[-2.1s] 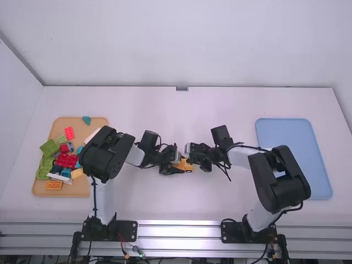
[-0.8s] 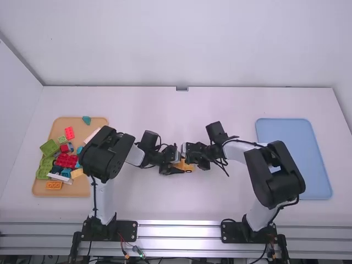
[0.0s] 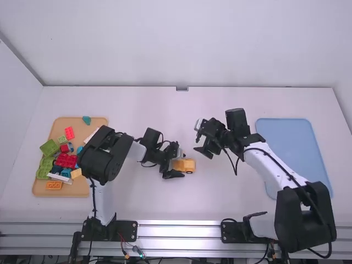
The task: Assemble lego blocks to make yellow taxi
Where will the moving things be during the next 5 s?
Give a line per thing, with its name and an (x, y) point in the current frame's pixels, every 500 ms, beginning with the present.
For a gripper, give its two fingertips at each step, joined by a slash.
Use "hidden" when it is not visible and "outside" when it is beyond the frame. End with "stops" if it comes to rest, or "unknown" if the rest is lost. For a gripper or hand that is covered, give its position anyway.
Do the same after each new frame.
robot's left gripper: (185, 156)/(184, 176) (162, 149)/(165, 167) (99, 144)/(117, 135) (74, 177)/(83, 154) (63, 185)/(71, 164) (69, 183)/(73, 169) (72, 183)/(76, 169) (75, 181)/(77, 169) (79, 180)/(81, 169) (79, 178)/(80, 172) (81, 182)/(82, 176)
robot's right gripper: (194, 148)/(202, 127) (193, 147)/(201, 126) (192, 141)/(201, 120) stops

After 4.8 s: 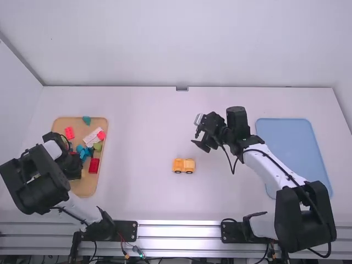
yellow curved brick: hidden (76, 169) (110, 144) hidden hidden hidden hidden hidden hidden hidden (159, 163)
robot's left gripper: (79, 178)/(80, 172) (74, 173)/(75, 167) (107, 143)/(111, 138) (141, 147)/(146, 148) (162, 156)/(163, 162) (159, 163)/(158, 169) (161, 159)/(160, 167) (161, 155)/(158, 176) (159, 143)/(158, 164) (155, 144)/(157, 164) (160, 150)/(160, 171)
robot's right gripper: (192, 140)/(201, 119) (192, 140)/(201, 119) (192, 141)/(201, 119) (192, 140)/(201, 119) (192, 140)/(203, 121) (199, 138)/(211, 119) (197, 140)/(208, 120) stops

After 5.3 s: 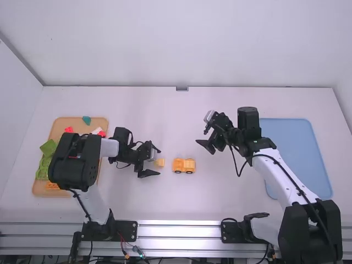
yellow curved brick: (159, 163) (159, 163) (159, 162) (159, 163) (160, 162) (163, 158) (166, 158) (172, 160) (180, 161) (178, 160) (177, 162)
robot's left gripper: (161, 153)/(160, 173) (161, 156)/(160, 172) (161, 159)/(160, 169) (161, 161)/(161, 167) (161, 160)/(161, 166) (164, 154)/(164, 160) (168, 155)/(167, 161) (174, 158)/(173, 164) (181, 158)/(181, 164) (179, 155)/(179, 161) (179, 160)/(178, 166)
robot's right gripper: (197, 140)/(208, 120) (197, 140)/(208, 120) (196, 140)/(208, 120) (196, 140)/(208, 120) (196, 140)/(208, 120) (192, 157)/(196, 134) (186, 172)/(188, 150) (188, 178)/(189, 156) (185, 178)/(186, 157) (185, 174)/(186, 158) (185, 173)/(185, 160)

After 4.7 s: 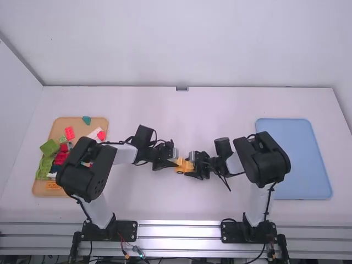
robot's left gripper: (178, 159)/(178, 165) (179, 161)/(178, 167) (179, 160)/(179, 166) (180, 161)/(180, 167) (180, 159)/(180, 165) (179, 160)/(180, 166) (180, 152)/(181, 173) (179, 157)/(179, 157) (180, 163)/(180, 163) (181, 163)/(181, 163) (178, 162)/(178, 162)

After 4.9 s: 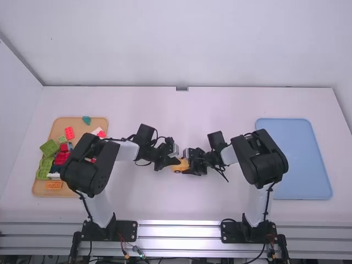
long white plate: (61, 177) hidden hidden hidden (61, 177) (61, 177) (61, 177) (60, 178) (58, 181) (56, 184) (55, 186)
robot's left gripper: (180, 163)/(180, 163) (152, 121)/(158, 135) (113, 120)/(134, 123) (75, 162)/(94, 146) (48, 196)/(57, 172) (49, 195)/(58, 172) (52, 190)/(55, 183) (55, 187)/(62, 176) (51, 191)/(58, 178) (48, 194)/(54, 181) (47, 191)/(53, 177)
robot's right gripper: (182, 171)/(182, 159) (182, 172)/(182, 157) (186, 173)/(188, 153) (190, 153)/(195, 130) (189, 149)/(195, 126) stops

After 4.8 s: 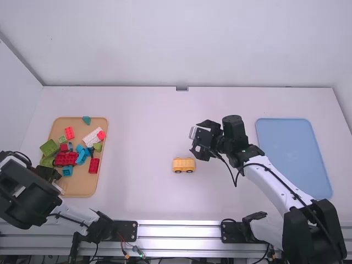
orange flat brick: hidden hidden hidden hidden hidden hidden hidden hidden (110, 120) (127, 121) (147, 122)
long white plate: (55, 186) (55, 186) (55, 185) (58, 182) (60, 179) (60, 179) (60, 178) (61, 178) hidden hidden hidden
robot's left gripper: (50, 193)/(56, 179) (42, 196)/(48, 184) (40, 200)/(46, 188) (47, 193)/(54, 181) (48, 194)/(54, 182) (50, 194)/(55, 184) (54, 192)/(57, 186) (51, 181)/(54, 174) (92, 127)/(97, 125) (152, 128)/(153, 133) (166, 126)/(166, 131)
robot's right gripper: (190, 149)/(196, 125) (190, 149)/(196, 125) (188, 149)/(194, 125) (189, 149)/(194, 126) (189, 149)/(194, 125) (189, 149)/(194, 125) (189, 149)/(194, 125) (185, 147)/(191, 123) (174, 130)/(187, 110) (175, 132)/(174, 112) (169, 136)/(165, 120)

